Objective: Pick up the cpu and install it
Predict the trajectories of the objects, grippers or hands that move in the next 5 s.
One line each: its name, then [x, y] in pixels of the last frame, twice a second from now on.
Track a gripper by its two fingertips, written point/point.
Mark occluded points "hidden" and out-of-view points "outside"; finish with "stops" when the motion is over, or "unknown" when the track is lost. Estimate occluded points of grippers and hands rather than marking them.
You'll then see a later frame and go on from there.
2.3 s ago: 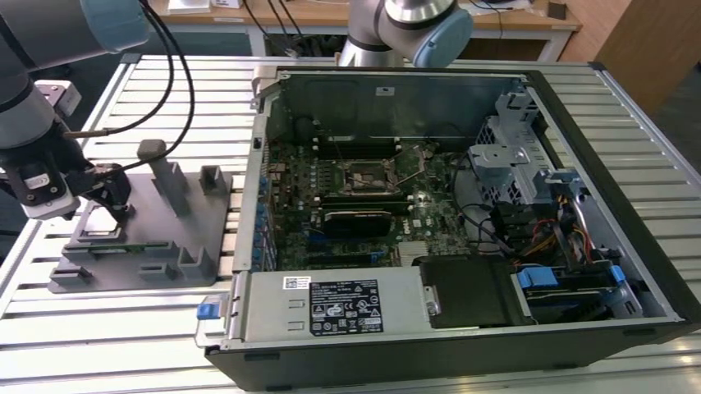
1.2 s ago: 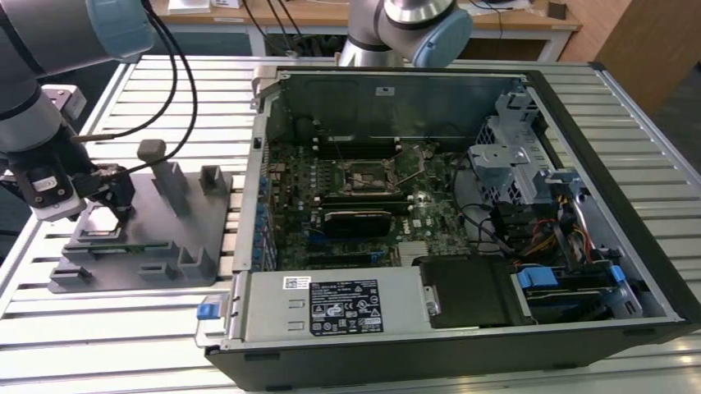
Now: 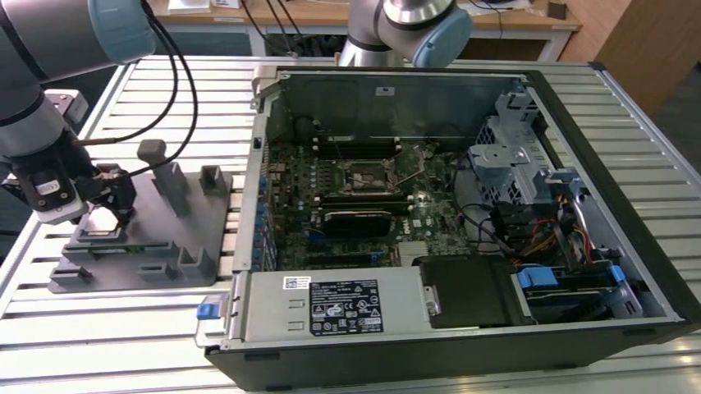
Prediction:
silver square CPU: [101, 221] [100, 221] [99, 220] [97, 219] [96, 217] [94, 214] [92, 213] [91, 212] [90, 211] stops
gripper: [127, 227]/[84, 227] [125, 227]/[88, 228] [122, 227]/[91, 228] [121, 226]/[90, 226] [119, 224]/[88, 224] [117, 221]/[86, 221] [116, 220]/[84, 220] stops

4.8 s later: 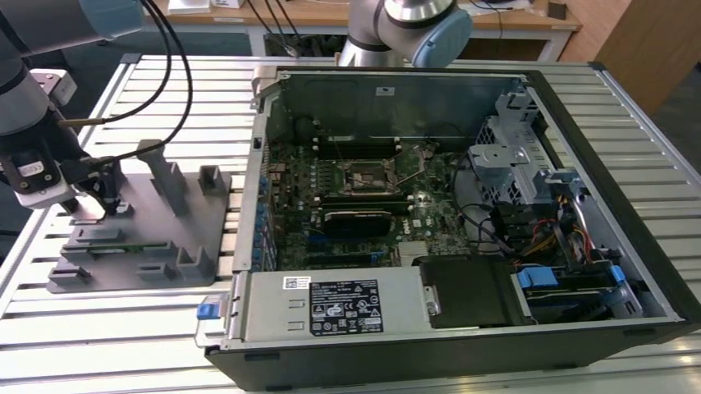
silver square CPU: [88, 209] [86, 208] [85, 206] [84, 205] [83, 204] [82, 202] [80, 201] [79, 199] [77, 198] stops
gripper: [114, 217]/[81, 217] [113, 216]/[80, 216] [112, 214]/[79, 214] [111, 213]/[78, 213] [110, 212]/[77, 212] [109, 210]/[76, 210] [108, 209]/[74, 209] [107, 208]/[73, 208] [106, 207]/[72, 207] stops

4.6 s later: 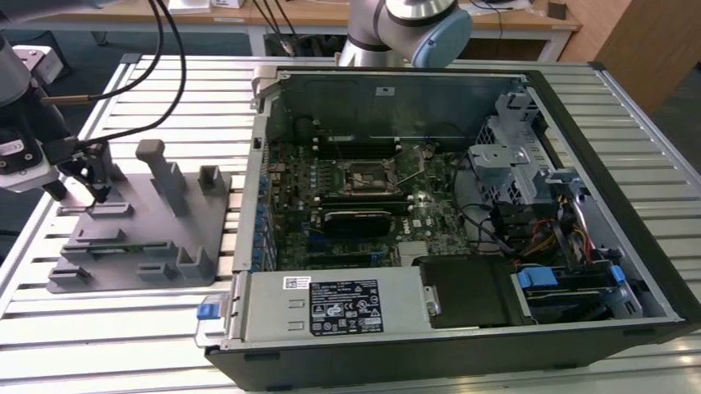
silver square CPU: [76, 196] [74, 194] [73, 192] [71, 190] [70, 189] [68, 187] [65, 184] [61, 181] [52, 171] [42, 160] [30, 144]
gripper: [104, 205]/[71, 205] [103, 203]/[69, 203] [102, 202]/[68, 202] [100, 199]/[66, 199] [98, 196]/[63, 196] [97, 196]/[63, 196] [96, 195]/[61, 195] [93, 190]/[57, 190] [86, 181]/[49, 181] [77, 171]/[39, 170] [68, 158]/[28, 158]

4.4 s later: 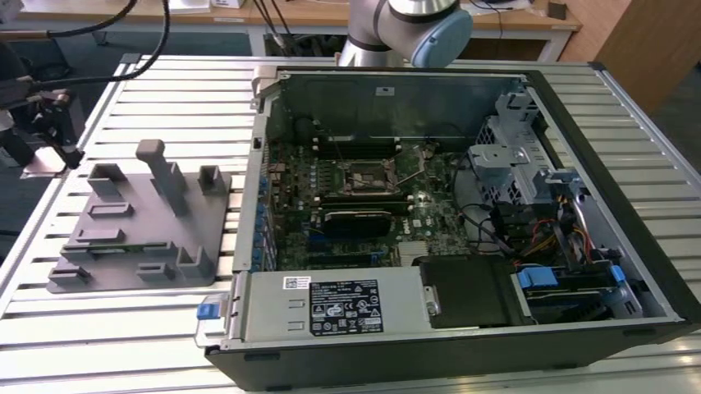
silver square CPU: [44, 163] [32, 147] [21, 131] [9, 116] [2, 102] [14, 100] [26, 98] [38, 96] [53, 95] [73, 95] [94, 95]
gripper: [79, 173]/[41, 172] [70, 161]/[30, 160] [59, 147]/[18, 147] [48, 133]/[5, 132] [36, 117]/outside [32, 109]/outside [52, 108]/[6, 107] [73, 108]/[27, 107] [94, 108]/[49, 107] [111, 108]/[67, 107] [127, 108]/[83, 107]

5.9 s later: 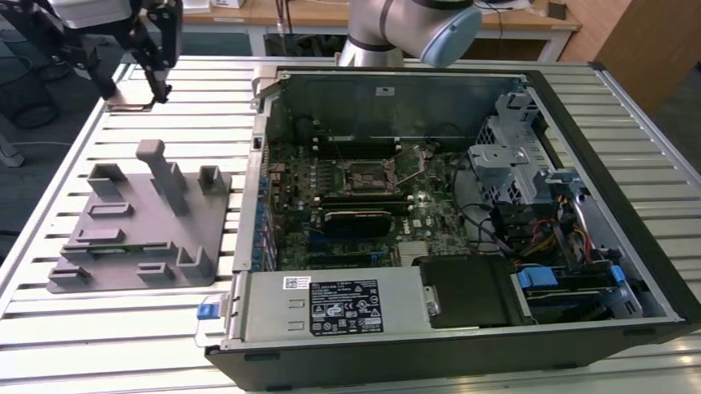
silver square CPU: [130, 95] [154, 96] [177, 96] [200, 96] [223, 97] [245, 97] [267, 97] [289, 98] [310, 98] [329, 98] [349, 97]
gripper: [163, 108]/[119, 107] [184, 108]/[141, 107] [206, 108]/[164, 106] [227, 108]/[185, 107] [248, 108]/[207, 107] [269, 108]/[228, 107] [290, 109]/[249, 108] [310, 109]/[270, 108] [330, 109]/[291, 108] [348, 108]/[309, 107] [367, 107]/[328, 106]

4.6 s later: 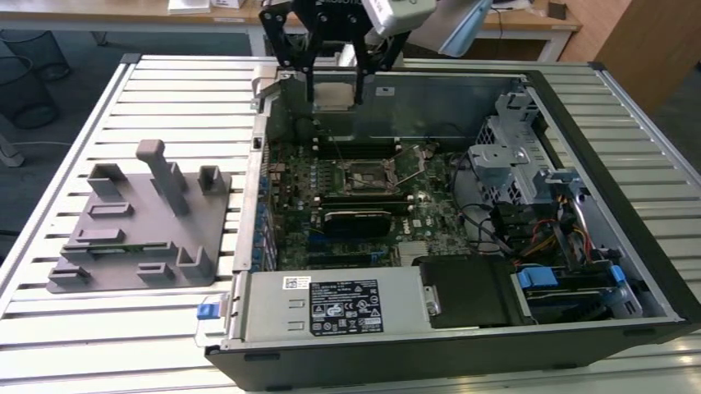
silver square CPU: [333, 97] [354, 97] [368, 97] [373, 98] [378, 98] [383, 98] stops
gripper: [352, 108]/[313, 107] [370, 107]/[332, 106] [390, 107]/[352, 106] [401, 107]/[363, 106] [406, 107]/[368, 106] [406, 109]/[368, 105] [406, 111]/[369, 105] [407, 112]/[369, 104] stops

